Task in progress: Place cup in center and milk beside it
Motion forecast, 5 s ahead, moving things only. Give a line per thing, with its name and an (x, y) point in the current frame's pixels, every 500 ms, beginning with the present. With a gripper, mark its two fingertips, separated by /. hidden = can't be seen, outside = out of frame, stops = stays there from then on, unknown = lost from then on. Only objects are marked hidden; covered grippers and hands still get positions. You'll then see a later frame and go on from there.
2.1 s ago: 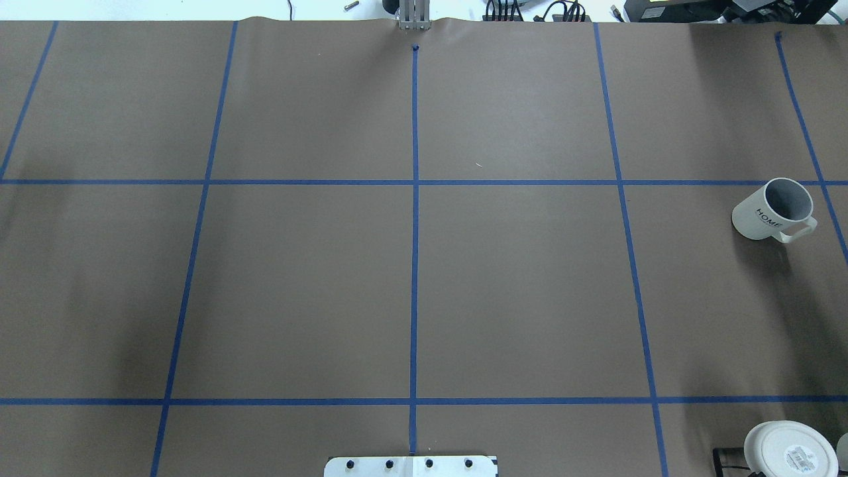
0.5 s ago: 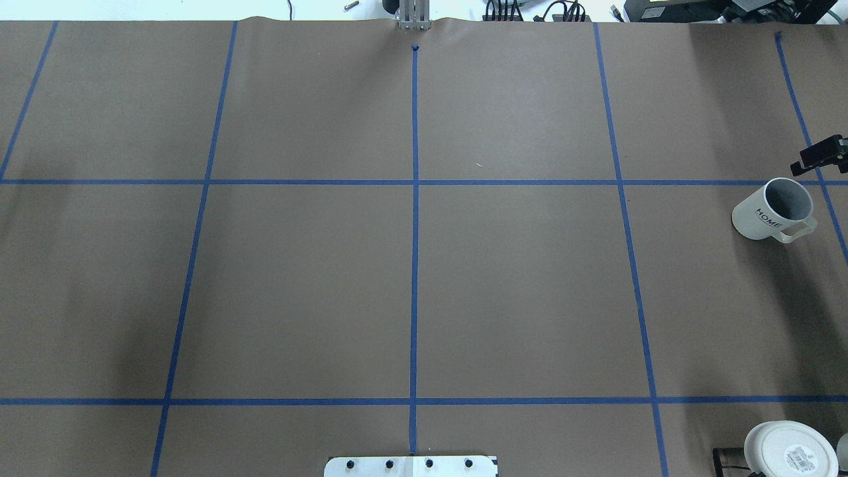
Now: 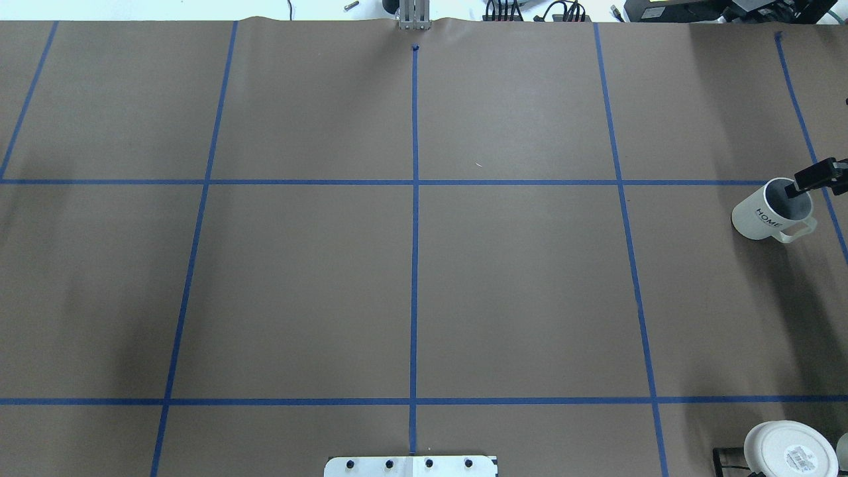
white mug: (774, 211) (773, 211) (762, 207) (663, 167) (514, 150) (447, 144) (412, 146) (411, 156) stops
right gripper: (788, 193)/(836, 193) (783, 203)/(819, 202) (778, 201)/(799, 196) (677, 159)/(696, 157) (521, 139)/(541, 142) (450, 132)/(470, 138) (417, 122)/(448, 133) (433, 108)/(483, 125) (494, 101)/(548, 123) (507, 105)/(561, 126) (507, 112)/(561, 132)

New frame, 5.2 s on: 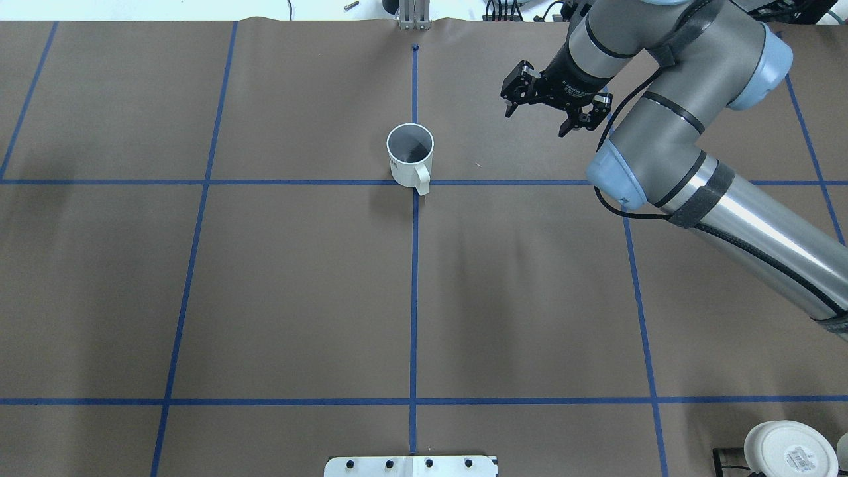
blue and white milk carton: hidden hidden hidden hidden hidden (143, 111) (283, 124) (326, 138) (367, 151) stops
left gripper: outside outside outside outside outside (79, 75)/(131, 74) (234, 88)/(286, 88) (285, 107)/(335, 105) (327, 124)/(378, 122) (173, 117)/(238, 122) (16, 102)/(78, 119)
right gripper: (507, 115)/(562, 135) (508, 119)/(562, 139) (512, 125)/(565, 143) (556, 130)/(609, 148) (610, 139)/(665, 155) (691, 159)/(748, 166) (706, 164)/(763, 170) (707, 165)/(764, 170) (708, 166)/(765, 170) (711, 166)/(768, 170) (736, 157)/(792, 161)

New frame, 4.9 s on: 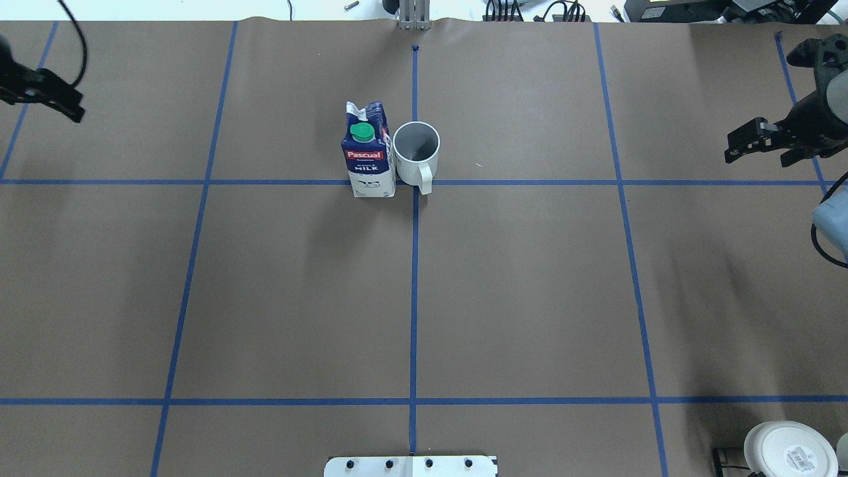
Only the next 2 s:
right gripper: (727, 160)/(783, 164) (803, 134)/(838, 137) (836, 122)/(847, 125) stops

